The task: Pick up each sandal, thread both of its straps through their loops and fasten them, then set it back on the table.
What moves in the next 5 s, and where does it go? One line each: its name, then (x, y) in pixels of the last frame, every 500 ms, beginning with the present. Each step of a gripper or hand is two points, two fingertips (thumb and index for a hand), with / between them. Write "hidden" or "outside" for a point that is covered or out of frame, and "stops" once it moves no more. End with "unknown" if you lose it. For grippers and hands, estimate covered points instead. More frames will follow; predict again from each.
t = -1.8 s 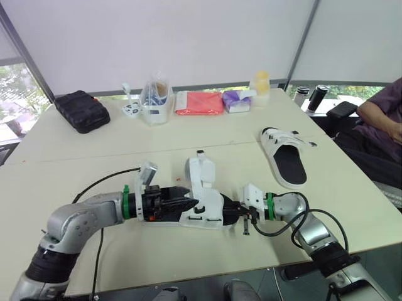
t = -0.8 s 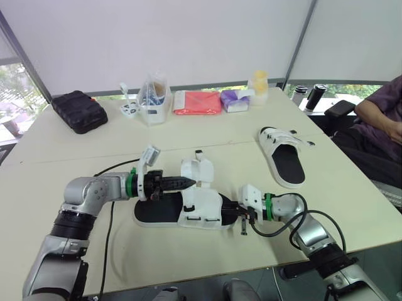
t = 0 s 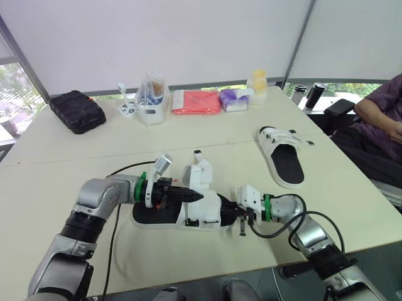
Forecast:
left gripper: (203, 197)/(202, 196) (203, 198)/(201, 196) (202, 198)/(200, 196) (198, 209)/(196, 207) (189, 226)/(186, 216) (180, 244)/(174, 225) (179, 258)/(175, 244) (179, 271)/(176, 264) (187, 266)/(185, 262) (200, 222)/(198, 220) (198, 178)/(196, 175)

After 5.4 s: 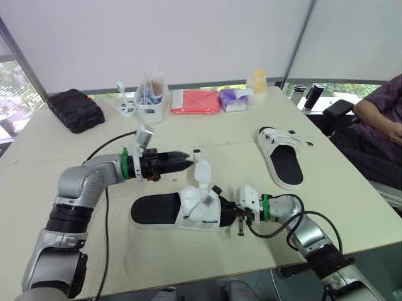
left gripper: (193, 162)/(190, 156) (202, 172)/(200, 167) (211, 181)/(209, 177) (218, 190)/(217, 186) (216, 196)/(218, 183) (214, 201)/(219, 182) (212, 185)/(214, 173) (210, 168)/(209, 163) (199, 166)/(198, 163) (187, 174)/(185, 171) (186, 177)/(179, 168)
right gripper: (213, 213)/(214, 208) (212, 212)/(212, 207) (211, 211)/(211, 206) (210, 210)/(210, 205) (210, 210)/(210, 205) (210, 209)/(210, 204) (209, 208)/(210, 203) stops

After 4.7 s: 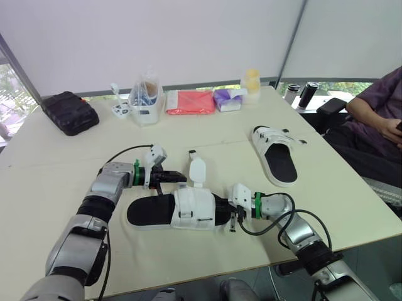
left gripper: (187, 179)/(185, 177) (185, 176)/(175, 162) (193, 164)/(190, 164) (200, 167)/(197, 167) (206, 149)/(202, 149) (207, 145)/(203, 144) (205, 156)/(204, 153) (200, 181)/(204, 179) (190, 180)/(190, 162) (192, 189)/(187, 162) (205, 212)/(196, 190)

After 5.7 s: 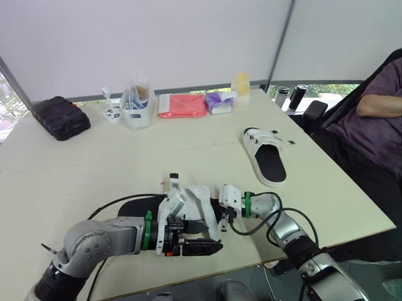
left gripper: (223, 246)/(209, 228) (214, 243)/(199, 225) (230, 231)/(214, 214) (205, 217)/(202, 215) (204, 217)/(202, 215) (203, 216)/(201, 214) (202, 216)/(200, 214) (207, 194)/(204, 193) (203, 183)/(200, 182) (196, 187)/(190, 183) (201, 201)/(189, 191)

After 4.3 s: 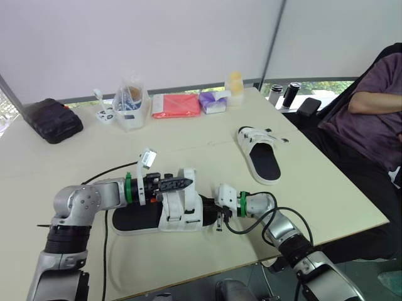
left gripper: (193, 181)/(190, 181) (200, 195)/(190, 186) (201, 211)/(188, 197) (201, 204)/(199, 201) (202, 200)/(199, 198) (201, 203)/(198, 201) (200, 207)/(197, 205) (199, 208)/(196, 206) (197, 212)/(195, 210) stops

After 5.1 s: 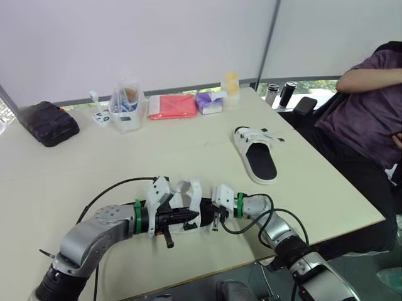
left gripper: (199, 214)/(197, 211) (198, 218)/(195, 216) (196, 210)/(193, 209) (195, 216)/(193, 214) (194, 218)/(192, 216) (196, 223)/(190, 215) (199, 228)/(188, 211) (198, 218)/(190, 207) (197, 208)/(193, 203) (197, 204)/(194, 202) (197, 207)/(195, 205)
human hand: (398, 134)/(393, 137) (395, 133)/(390, 136) (398, 132)/(392, 135) (399, 128)/(393, 131) (395, 127)/(386, 127) (395, 129)/(379, 124) (395, 129)/(379, 123) (397, 129)/(383, 123) (399, 129)/(387, 123) (400, 129)/(389, 123) outside

